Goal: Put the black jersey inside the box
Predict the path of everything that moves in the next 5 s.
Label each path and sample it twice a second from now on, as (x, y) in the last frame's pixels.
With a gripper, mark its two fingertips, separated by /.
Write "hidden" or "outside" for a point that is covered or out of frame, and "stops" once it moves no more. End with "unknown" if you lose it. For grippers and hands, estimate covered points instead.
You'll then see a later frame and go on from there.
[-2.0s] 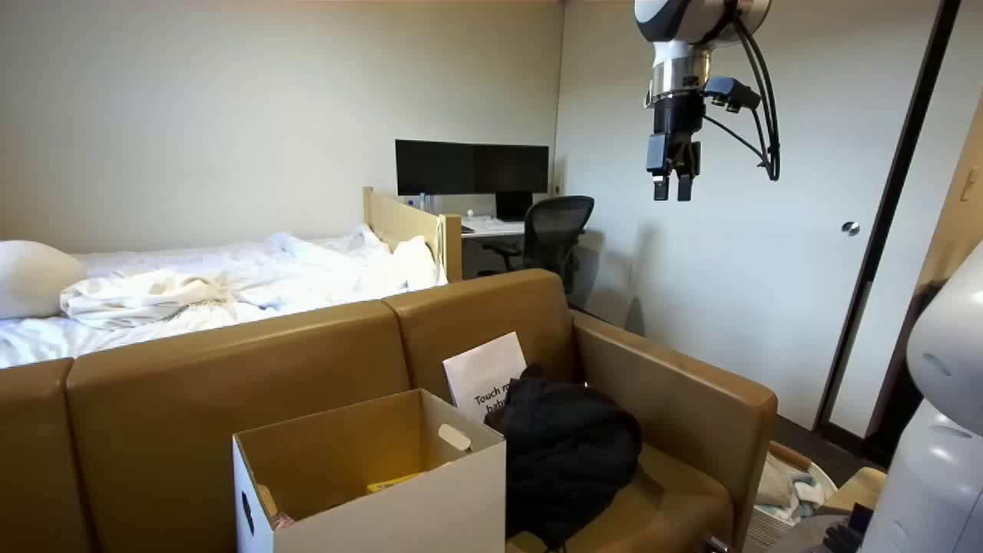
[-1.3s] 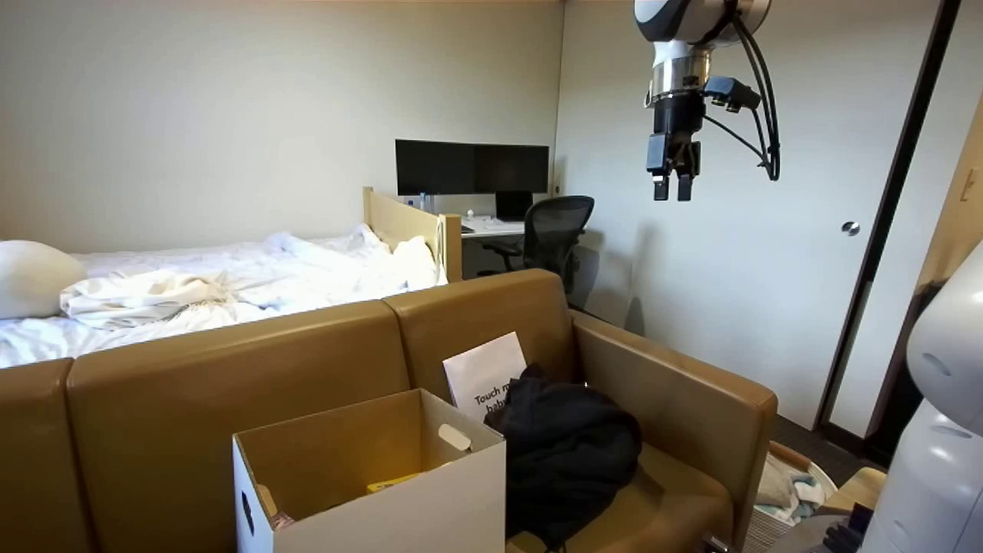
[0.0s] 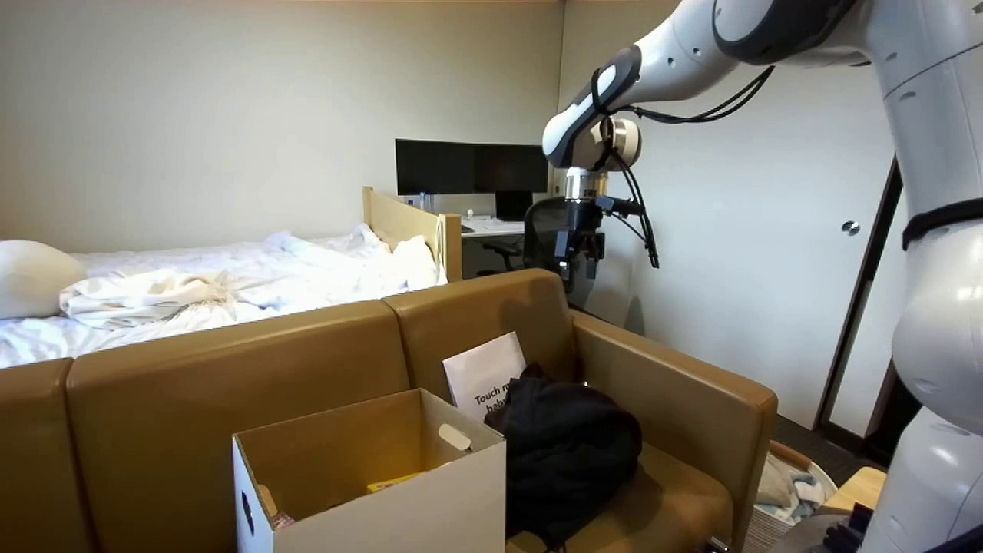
gripper: (590, 279)/(567, 281) (563, 292)/(539, 290) (551, 332)/(526, 332) (545, 327)/(520, 328) (549, 375)/(524, 381) (549, 400)/(525, 410) (552, 419)/(529, 430) (554, 433)/(540, 439) (551, 437)/(546, 439) (557, 434)/(551, 436) (545, 390)/(541, 391)

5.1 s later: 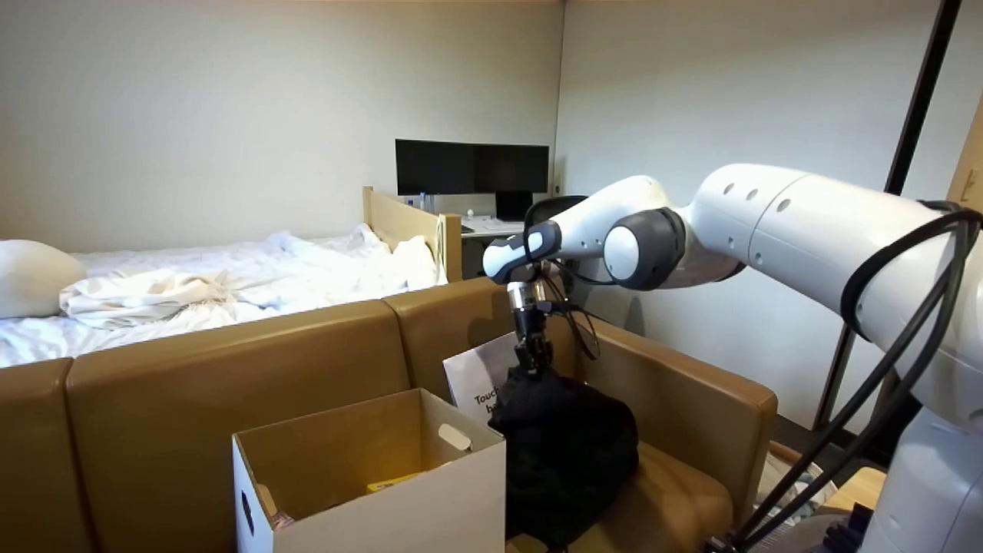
black jersey: (558, 453) (554, 443) (548, 434) (541, 425) (523, 387) (499, 335) (475, 283) (445, 265) (412, 259) (380, 254) (375, 314)
gripper: (544, 383)/(540, 384) (547, 354)/(543, 356) (531, 339)/(526, 342) (529, 326)/(524, 328) (519, 320)/(515, 323) (496, 245)/(491, 249) (469, 153)/(461, 156) (438, 30)/(427, 32) outside (368, 52)/(356, 53) (367, 142)/(357, 144)

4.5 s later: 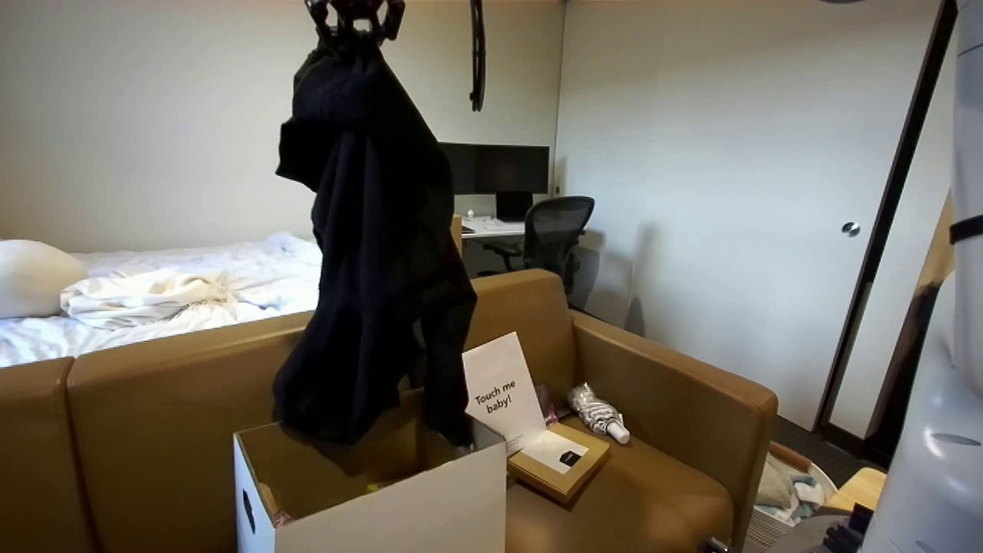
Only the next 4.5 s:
black jersey: (378, 253) (375, 318) (380, 379) (389, 425) (387, 450) stops
gripper: (367, 58)/(356, 60) (367, 146)/(357, 148) (386, 224)/(378, 227) (380, 337)/(373, 340) (408, 392)/(402, 397) (392, 440)/(387, 445) (393, 429)/(381, 444) (394, 410)/(372, 439) (350, 347)/(314, 370) (345, 281)/(295, 290)

